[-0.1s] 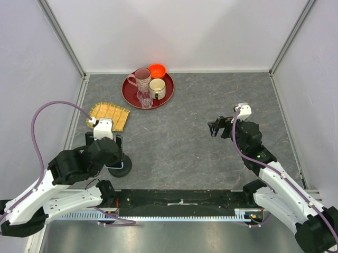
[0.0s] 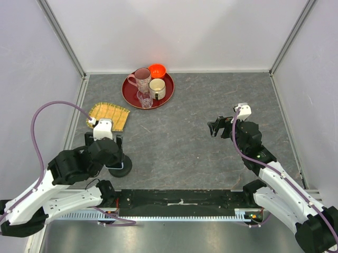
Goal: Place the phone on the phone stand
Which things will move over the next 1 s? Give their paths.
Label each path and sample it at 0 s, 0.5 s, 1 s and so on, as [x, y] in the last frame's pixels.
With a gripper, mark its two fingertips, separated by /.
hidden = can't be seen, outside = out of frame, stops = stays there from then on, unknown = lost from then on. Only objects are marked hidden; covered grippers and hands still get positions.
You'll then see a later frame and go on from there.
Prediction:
robot's left gripper: [103, 146]/[121, 147] [100, 143]/[120, 142] [110, 109]/[130, 110]

